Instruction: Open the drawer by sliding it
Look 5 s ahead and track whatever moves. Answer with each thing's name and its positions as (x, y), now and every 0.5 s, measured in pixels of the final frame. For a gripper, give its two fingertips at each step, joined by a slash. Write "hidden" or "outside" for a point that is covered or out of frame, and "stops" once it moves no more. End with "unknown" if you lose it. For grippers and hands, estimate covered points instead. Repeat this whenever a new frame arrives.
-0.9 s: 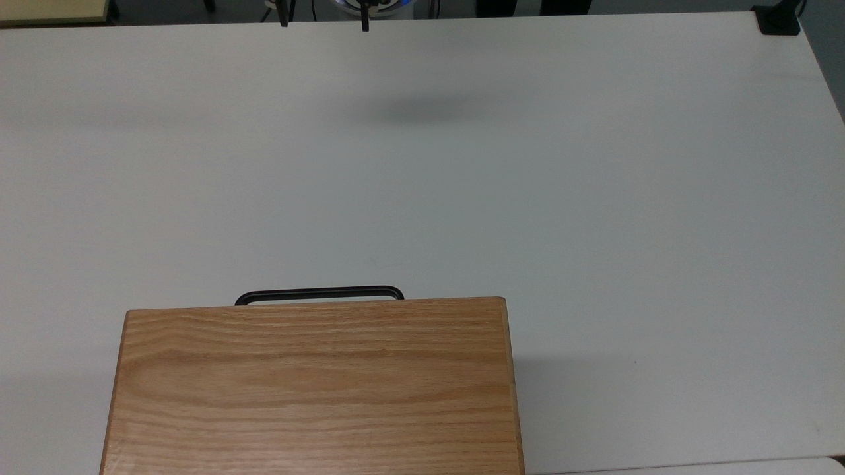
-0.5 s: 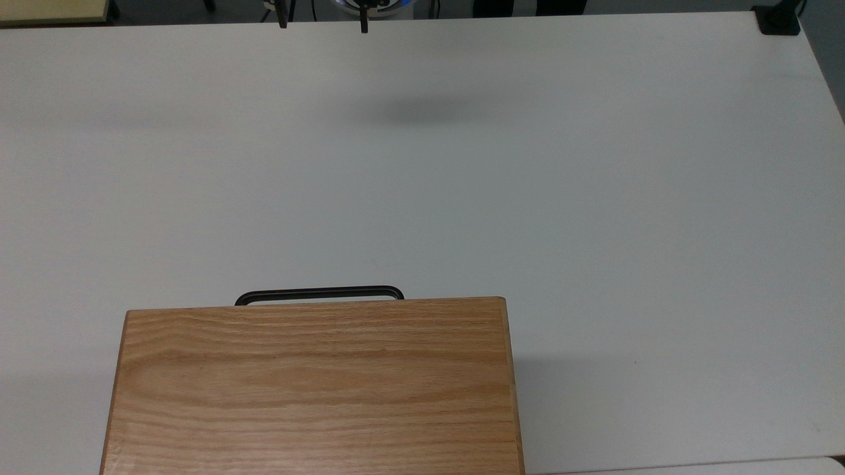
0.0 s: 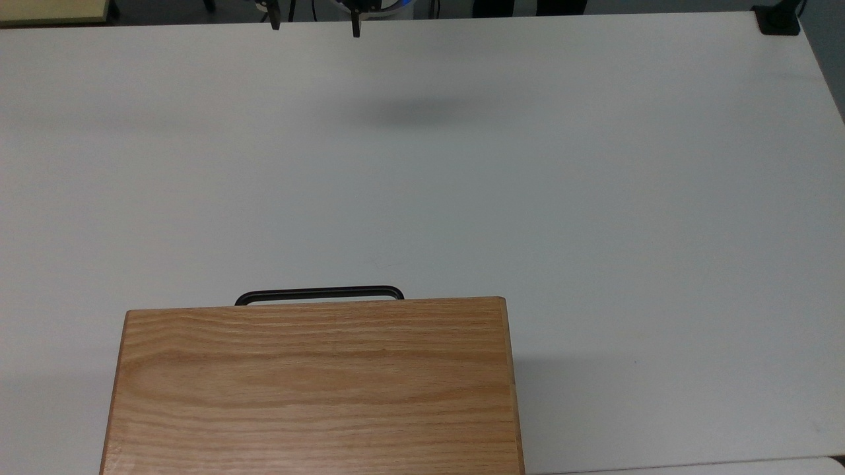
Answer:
gripper: (281, 26)/(353, 33) (284, 39)/(345, 68) (295, 95)/(324, 140) (302, 177)/(301, 216) (311, 247)/(297, 272) (322, 271)/(312, 288) (331, 285)/(324, 299) (329, 291)/(326, 297) (329, 290)/(324, 297) (329, 295)/(324, 304) (327, 296)/(323, 305)

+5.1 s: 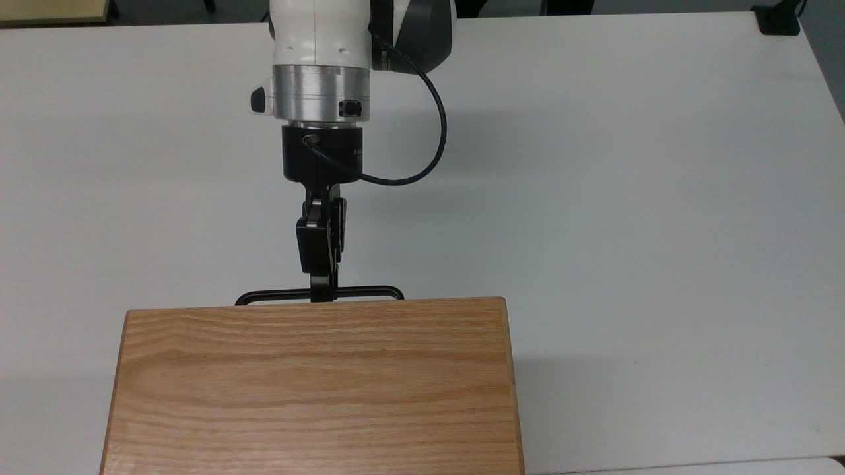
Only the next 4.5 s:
wooden drawer with black handle: (325, 417) (325, 417) (325, 397) (325, 320) (326, 250) (326, 235) stops
gripper: (327, 296)/(322, 305) (325, 298)/(323, 303) (326, 289)/(323, 294) (327, 207)/(325, 211) (330, 148)/(328, 151) (330, 134)/(328, 137) (314, 85)/(299, 100) (304, 16)/(301, 45) outside/(345, 5) outside

